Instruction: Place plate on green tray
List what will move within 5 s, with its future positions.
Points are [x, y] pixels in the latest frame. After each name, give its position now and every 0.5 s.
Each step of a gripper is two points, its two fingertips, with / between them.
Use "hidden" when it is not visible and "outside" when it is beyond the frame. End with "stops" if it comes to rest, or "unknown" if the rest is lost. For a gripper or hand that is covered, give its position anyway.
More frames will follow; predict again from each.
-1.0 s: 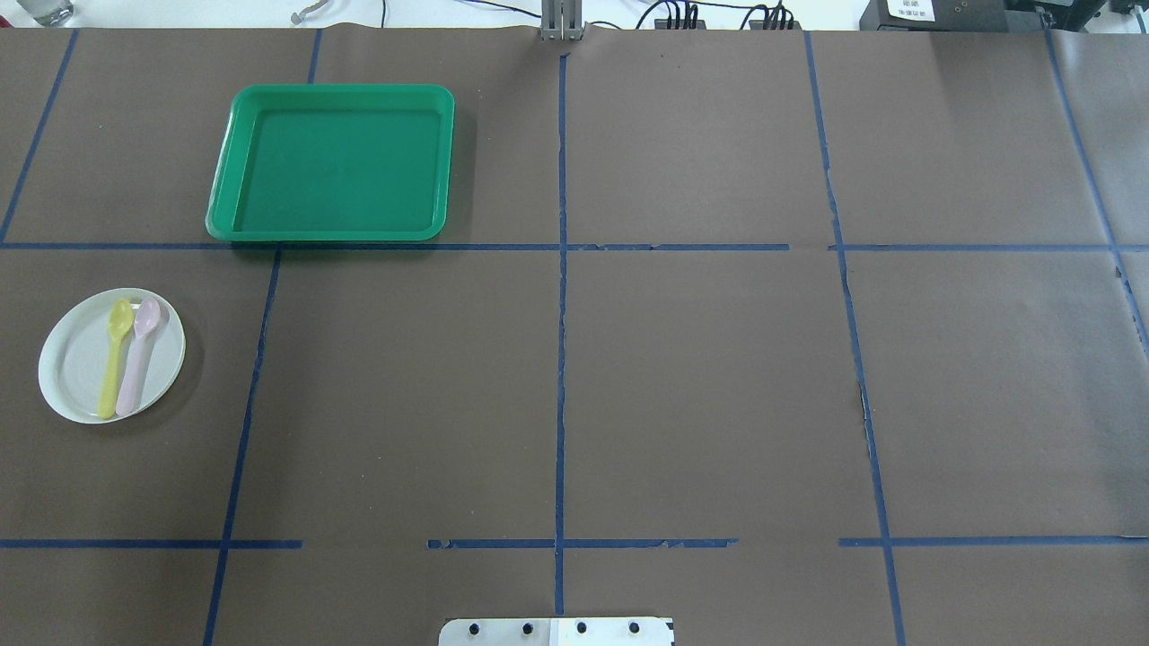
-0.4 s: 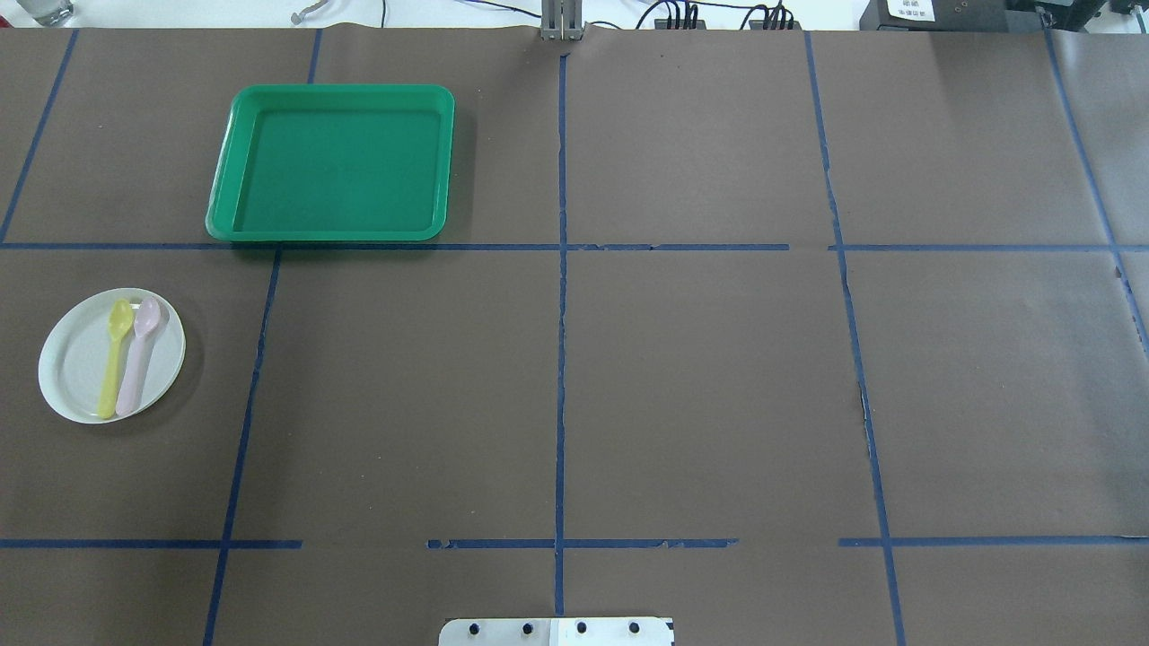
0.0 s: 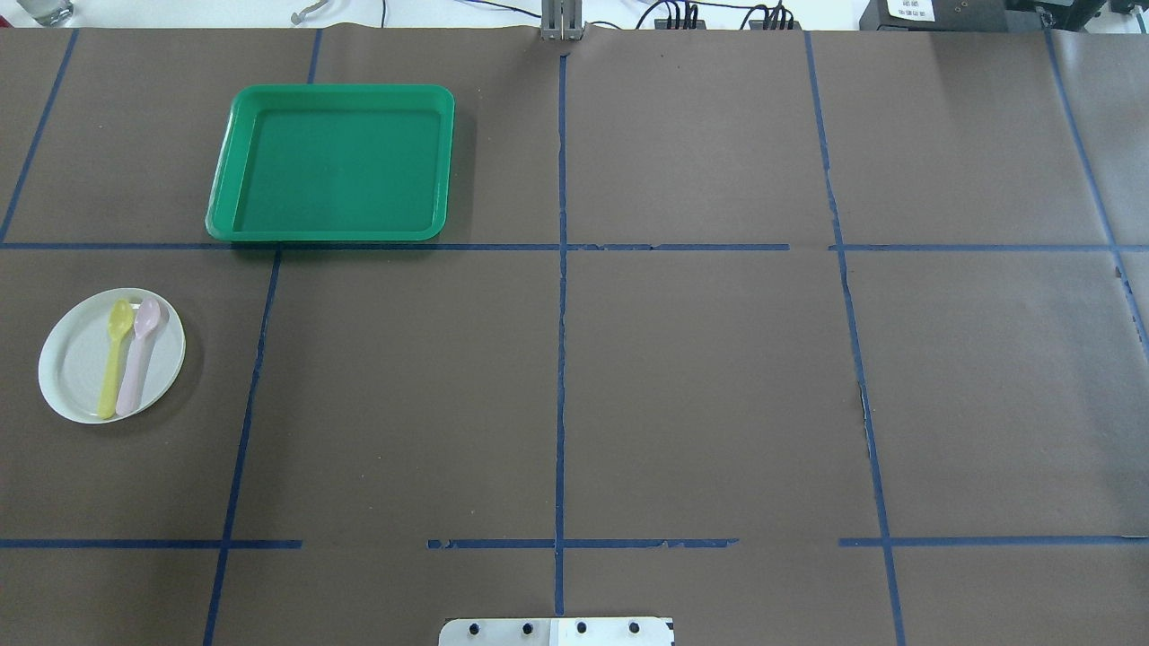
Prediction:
white plate: [111, 355] [111, 355] [111, 355] [111, 355] [111, 355] [114, 355] [120, 354] [128, 352] [202, 307] [266, 224] [289, 197]
yellow plastic spoon: [115, 355] [115, 355] [115, 355] [115, 355] [115, 355] [117, 355] [121, 354] [128, 352] [205, 307] [269, 224] [291, 198]
pink plastic spoon: [138, 353] [138, 353] [138, 353] [138, 353] [138, 353] [140, 353] [146, 352] [153, 350] [231, 305] [294, 221] [315, 193]
black robot gripper: outside outside outside outside outside [76, 360]/[23, 371] [73, 362]/[43, 369] [72, 363]/[65, 366] [135, 316]/[128, 322] [203, 240]/[194, 246] [228, 209]/[206, 224]

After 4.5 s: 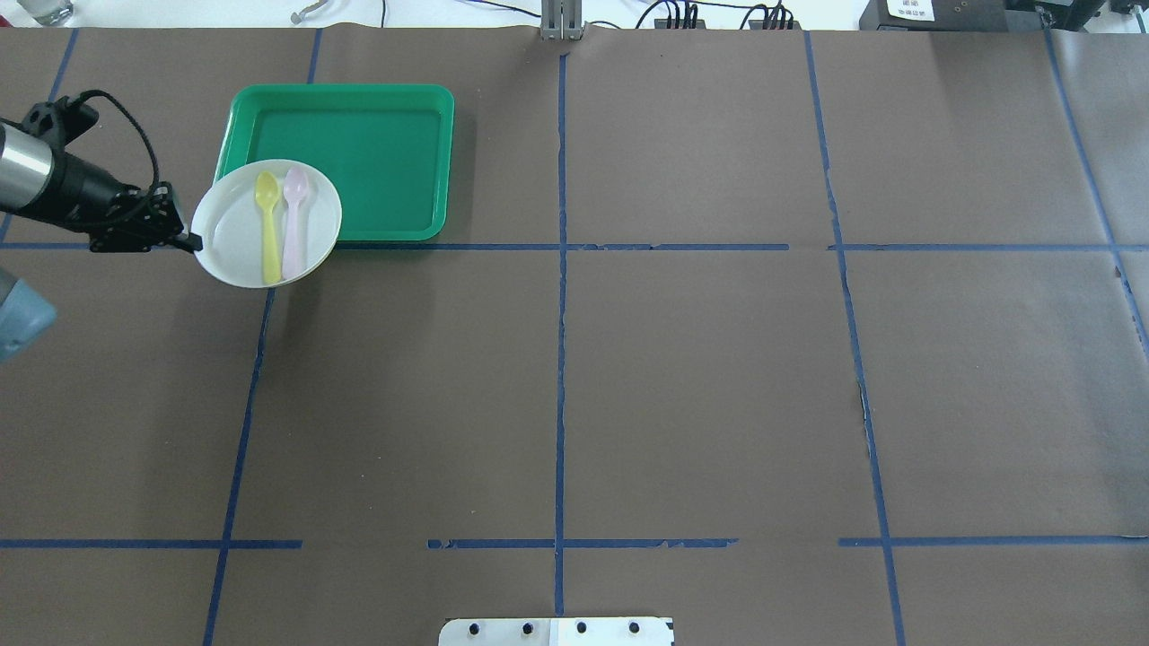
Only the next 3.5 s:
white plate: [266, 224] [289, 197] [312, 169] [327, 153] stops
yellow plastic spoon: [269, 224] [291, 198] [312, 171] [325, 154] stops
pink plastic spoon: [294, 221] [315, 193] [336, 164] [348, 147] stops
black robot gripper: [203, 240]/[194, 246] [228, 209]/[206, 224] [252, 177]/[217, 202] [230, 163]/[181, 193] outside outside outside outside

